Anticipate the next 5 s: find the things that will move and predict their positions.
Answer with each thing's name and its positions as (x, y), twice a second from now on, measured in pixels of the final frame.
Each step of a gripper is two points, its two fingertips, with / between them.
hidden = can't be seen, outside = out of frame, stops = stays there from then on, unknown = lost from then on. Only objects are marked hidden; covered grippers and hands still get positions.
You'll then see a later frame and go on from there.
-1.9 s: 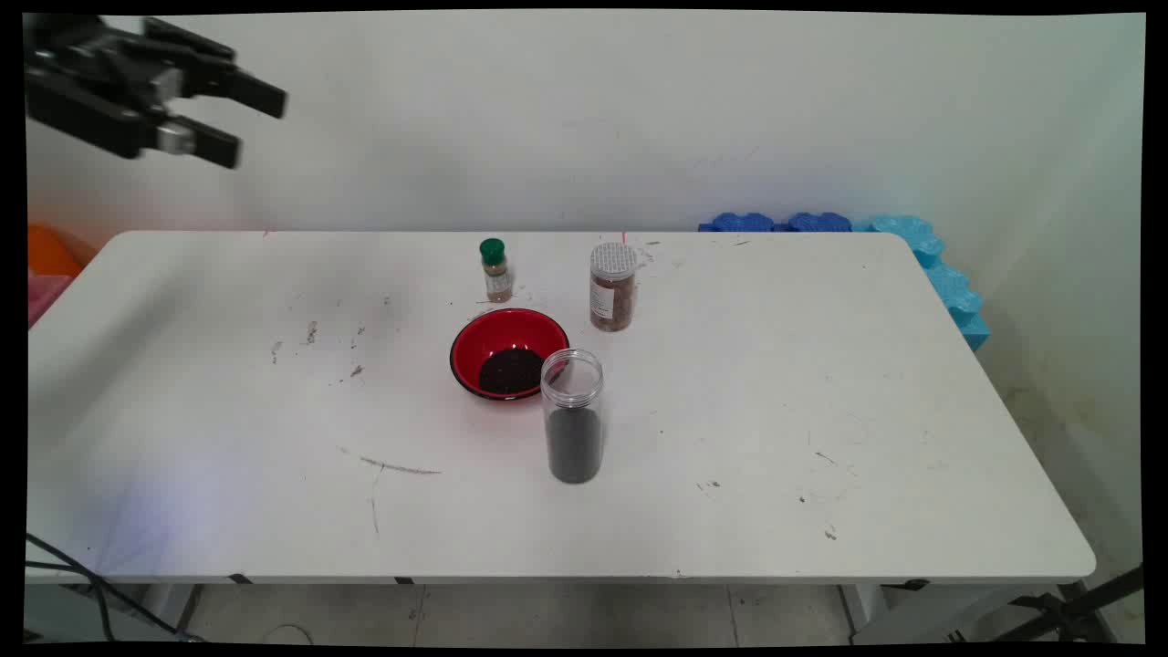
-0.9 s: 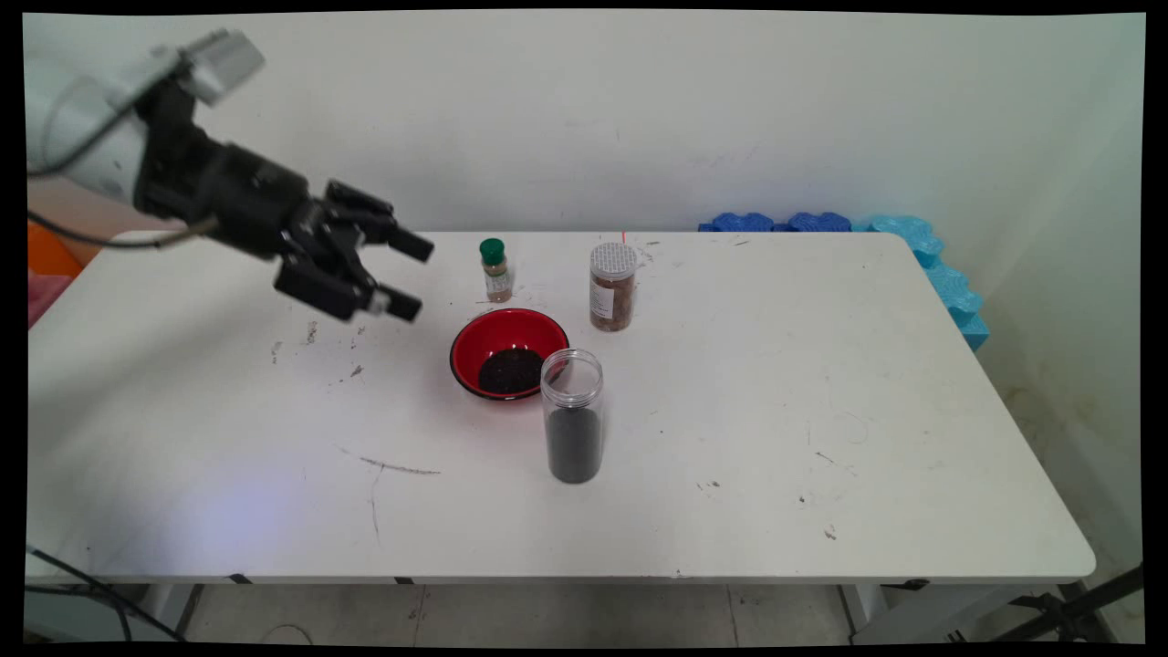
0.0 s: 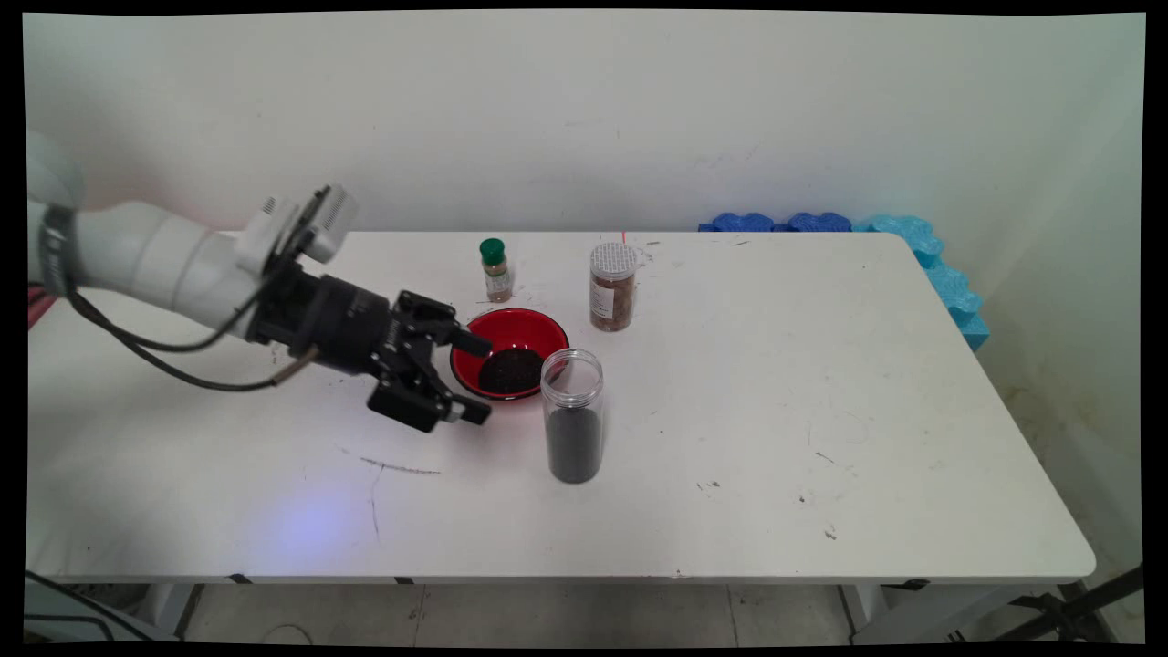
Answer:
clear jar of black seeds: (573, 416) (573, 416) (573, 416) (573, 416) (573, 417) (573, 419) (562, 408) (538, 376) (507, 343) (478, 318) (452, 318)
black two-finger gripper: (487, 414)/(491, 350) (524, 428)/(527, 364) (551, 433)/(552, 369) (573, 436)/(571, 374) (586, 437)/(580, 378) (589, 434)/(585, 383) (579, 418)/(576, 372) (554, 382)/(551, 342) (521, 347)/(523, 311) (490, 313)/(496, 286) (468, 301)/(470, 288)

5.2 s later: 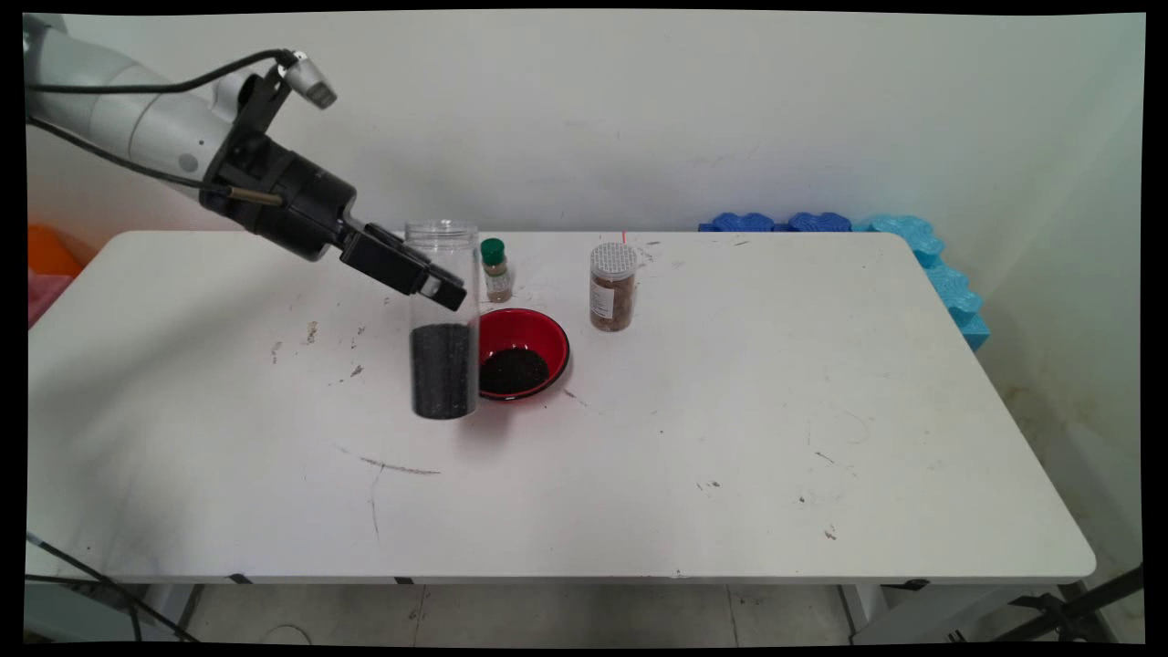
clear jar of black seeds: (442, 319) (433, 328) (436, 334) (443, 339) (456, 336) (470, 333) (486, 317) (503, 300) (512, 287) (517, 279) (520, 272)
black two-finger gripper: (460, 297)/(460, 292) (456, 297)/(444, 309) (464, 296)/(446, 319) (471, 294)/(448, 328) (481, 285)/(452, 328) (492, 277)/(457, 328) (504, 264)/(465, 320) (516, 251)/(474, 313) (524, 244)/(483, 306) (529, 239)/(489, 303) (533, 234)/(493, 299)

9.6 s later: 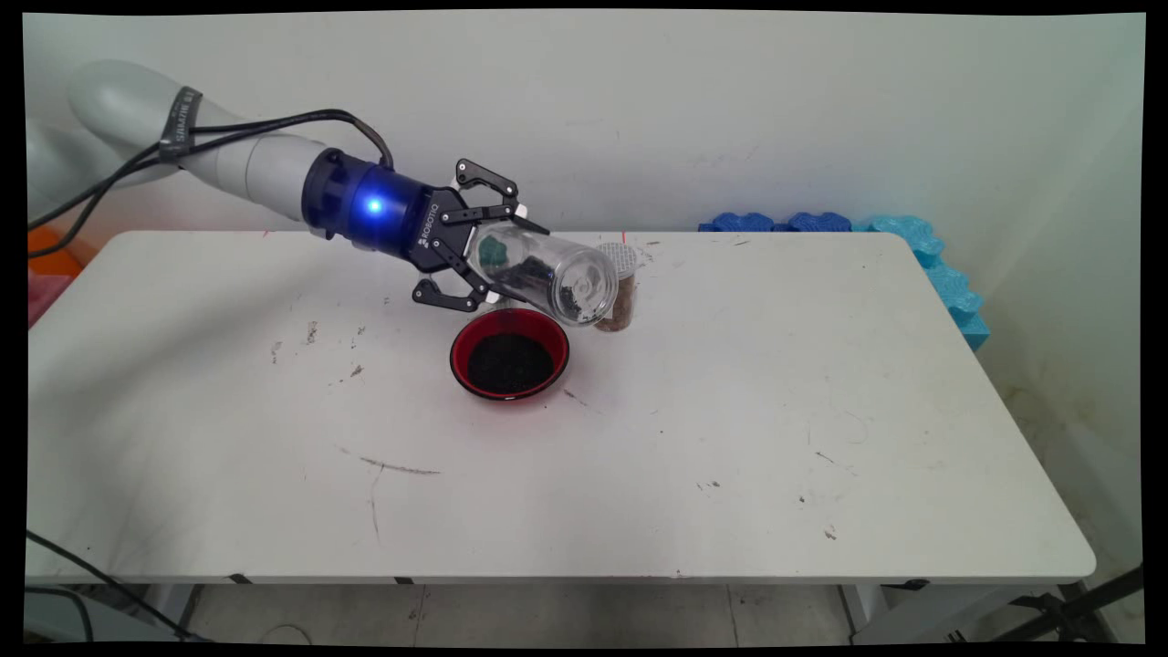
clear jar of black seeds: (542, 268) (539, 283) (537, 297) (530, 306) (532, 295) (530, 277) (527, 262) (531, 254) (542, 249) (556, 247) (569, 245)
black two-finger gripper: (549, 234)/(511, 299) (549, 240)/(511, 302) (549, 248)/(512, 306) (546, 258)/(514, 307) (549, 245)/(519, 287) (546, 234)/(521, 267) (543, 228)/(526, 249) (548, 229)/(541, 234) (561, 232)/(560, 223) (575, 238)/(572, 220) (589, 243)/(584, 216)

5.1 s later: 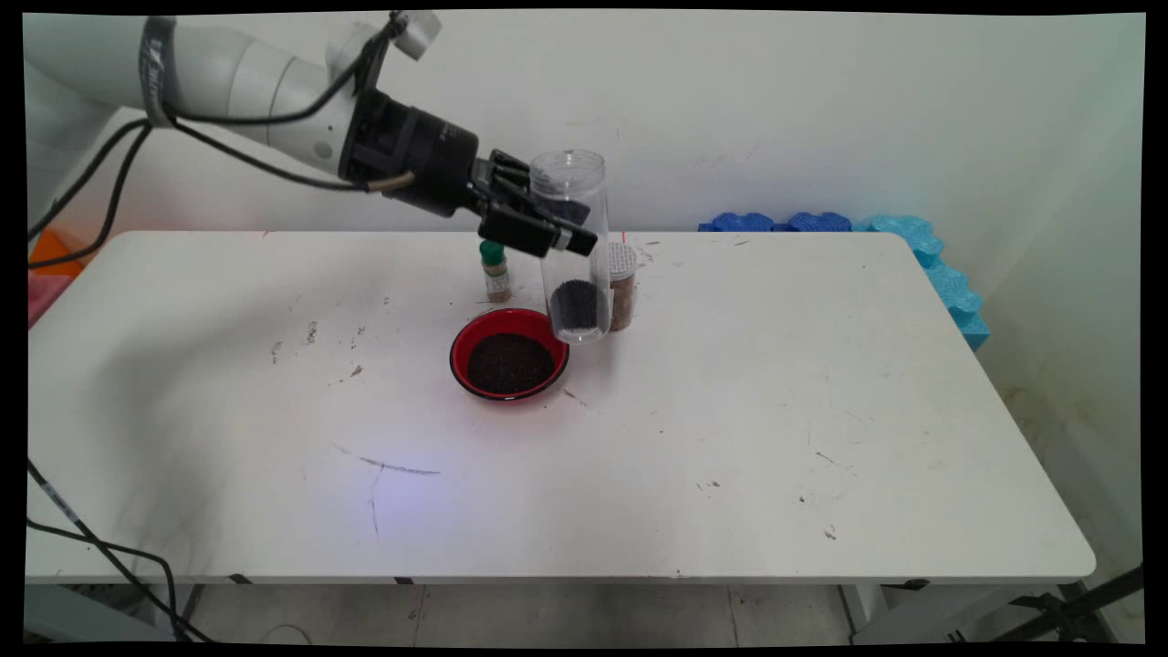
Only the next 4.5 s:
clear jar of black seeds: (573, 245) (577, 284) (579, 328) (581, 360) (584, 375) (587, 389) (589, 402) (588, 406) stops
black two-finger gripper: (593, 245)/(588, 215) (597, 288)/(593, 251) (599, 337)/(593, 294) (599, 371)/(593, 324) (603, 385)/(597, 338) (606, 399)/(601, 351) (609, 411)/(604, 364) (609, 417)/(603, 368) (608, 423)/(601, 372) (608, 427)/(600, 376)

